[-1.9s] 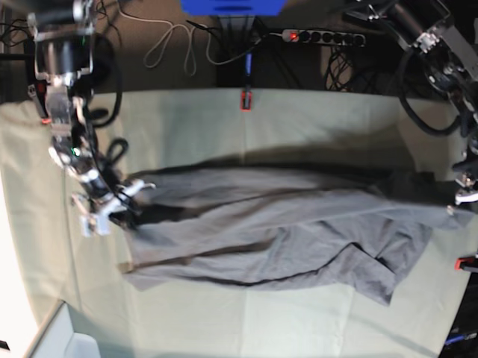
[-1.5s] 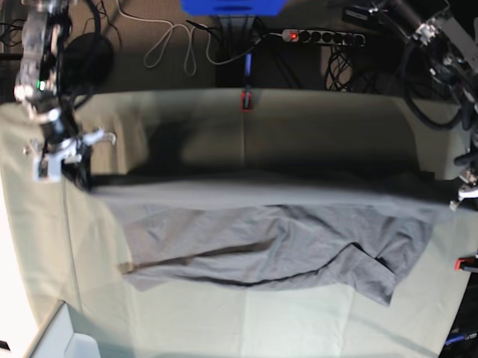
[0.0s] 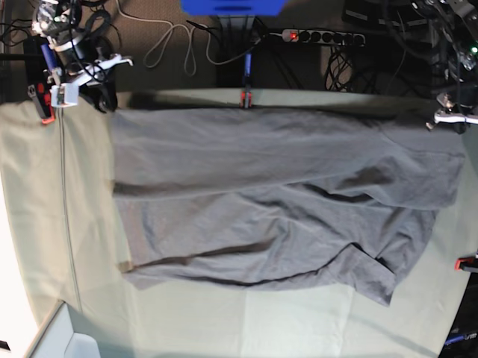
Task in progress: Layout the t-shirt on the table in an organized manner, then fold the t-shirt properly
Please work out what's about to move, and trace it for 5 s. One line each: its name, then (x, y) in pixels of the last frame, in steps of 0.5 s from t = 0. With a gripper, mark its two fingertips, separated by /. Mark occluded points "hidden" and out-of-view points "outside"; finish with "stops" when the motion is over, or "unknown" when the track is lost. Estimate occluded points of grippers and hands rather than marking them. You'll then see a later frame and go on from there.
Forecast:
grey t-shirt: (281, 195) (281, 195) (283, 200) (289, 211) (295, 222) (286, 249) (286, 244) (288, 231) stops
robot's left gripper: (460, 126)/(460, 126) (460, 127)/(460, 127) (460, 128)/(460, 128) (461, 134)/(460, 134) (449, 165)/(449, 165) (375, 220)/(375, 220) (242, 213)/(242, 213) (195, 184)/(166, 173) (393, 190)/(369, 201) (439, 181)/(420, 196) (445, 161)/(427, 177)
robot's right gripper: (116, 108)/(110, 108) (128, 103)/(106, 106) (133, 110)/(113, 110) (135, 113)/(134, 113) (108, 204)/(107, 204) (109, 328)/(108, 328) outside (101, 259)/(84, 261) (182, 179)/(164, 182) (198, 159)/(181, 159) (222, 154)/(211, 154)

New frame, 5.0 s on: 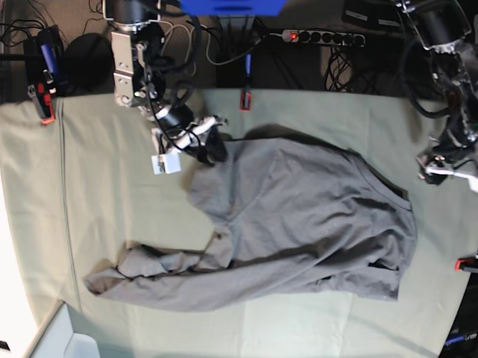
grey t-shirt: (289, 232) (257, 220) (226, 209) (200, 200) (200, 200) (200, 200) (200, 200) (200, 200) (203, 215) (199, 227) (178, 210)
robot's left gripper: (445, 161)/(427, 177) (446, 159)/(429, 176) (431, 160)/(414, 177) (369, 188)/(349, 202) (348, 191)/(326, 203) (354, 185)/(333, 198) (350, 186)/(332, 197) (337, 194)/(330, 198) (417, 223)/(416, 224) (435, 161)/(435, 162) (377, 119)/(377, 120)
robot's right gripper: (222, 154)/(211, 154) (165, 161)/(163, 161) (64, 177)/(63, 177) (50, 173)/(48, 172) (55, 161)/(54, 161) (56, 157)/(55, 157) (56, 157)/(55, 157) (56, 156)/(55, 156) (37, 180)/(36, 180) (22, 219)/(20, 219) outside

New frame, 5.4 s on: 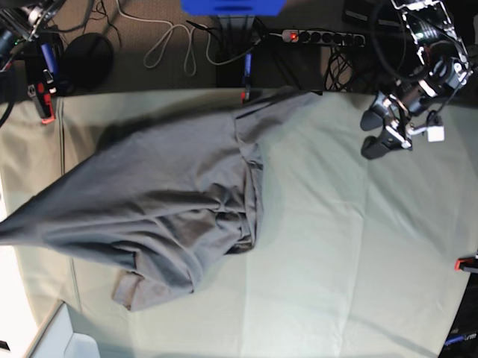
grey t-shirt: (161, 195) (156, 195) (155, 193) (155, 192) (160, 193) (206, 201) (244, 209) (206, 208) (179, 202) stops
robot's left gripper: (368, 130)/(368, 153) (270, 194)/(250, 210) (254, 189)/(231, 203) (268, 195)/(251, 206) (258, 200)/(256, 201) (341, 251)/(340, 252) (443, 176)/(443, 177) (291, 175)/(289, 176) (311, 196)/(289, 217) (320, 202)/(290, 226) (306, 195)/(286, 210)
robot's right gripper: outside outside outside outside outside (8, 229)/(6, 229) (83, 259)/(81, 260) outside outside outside outside

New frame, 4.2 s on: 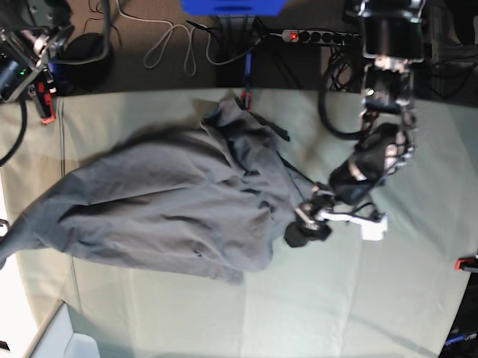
grey t-shirt: (178, 200) (178, 199) (178, 199) (178, 198) (250, 198) (254, 191) (264, 220) (285, 221) (297, 208) stops
robot's left gripper: (316, 215)/(293, 239) (314, 202)/(282, 226) (305, 195)/(288, 209) (309, 195)/(308, 196) (421, 183)/(420, 184) (465, 160)/(465, 161) outside outside outside outside outside
robot's right gripper: outside outside outside outside (19, 212)/(18, 211) (46, 270)/(45, 270) outside outside (182, 235)/(160, 244) (243, 152)/(222, 158) (255, 154)/(235, 159)

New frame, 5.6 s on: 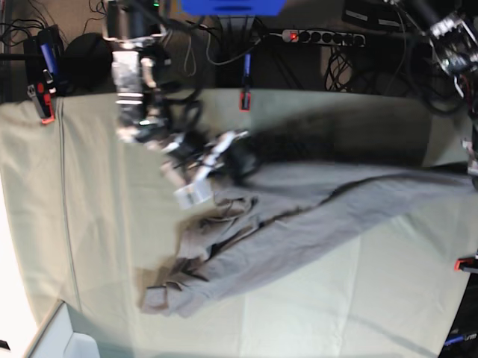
grey t-shirt: (291, 215) (299, 252) (250, 302) (213, 328) (195, 337) (245, 277) (258, 237) (277, 231) (285, 225) stops
robot's left gripper: outside (418, 312)/(418, 313) outside outside outside (406, 237)/(405, 237) (430, 173)/(430, 174) (471, 184)/(471, 185) (469, 181)/(468, 182) (460, 171)/(460, 172) (461, 172)/(460, 173)
robot's right gripper: (238, 175)/(237, 176) (138, 284)/(136, 285) outside outside outside (149, 202)/(147, 203) (165, 138)/(156, 140) (168, 131)/(148, 134) (197, 152)/(177, 156) (188, 195)/(167, 195) (195, 185)/(175, 181)

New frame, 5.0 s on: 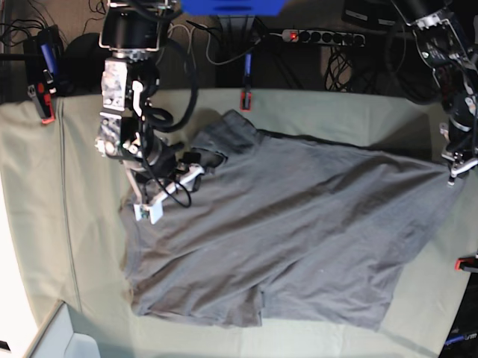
grey t-shirt: (285, 225) (285, 225) (282, 226) (276, 228) (276, 229) (276, 229) (276, 229) (276, 229) (274, 225) (271, 220) (269, 216)
robot's left gripper: (461, 172)/(460, 173) (461, 172)/(460, 173) (460, 171)/(460, 172) (447, 167)/(447, 168) (449, 168)/(449, 169) (449, 168)/(449, 169) (449, 168)/(449, 169) (449, 167)/(449, 168) (454, 173)/(454, 173) (454, 173)/(454, 174) (448, 149)/(447, 150)
robot's right gripper: (195, 185)/(175, 181) (189, 179)/(170, 173) (163, 176)/(161, 175) (104, 174)/(103, 173) (119, 198)/(101, 193) (152, 166)/(134, 164) (176, 161)/(158, 160) (172, 168)/(154, 167) (161, 169)/(149, 168) (158, 158)/(157, 158) (124, 139)/(123, 139)

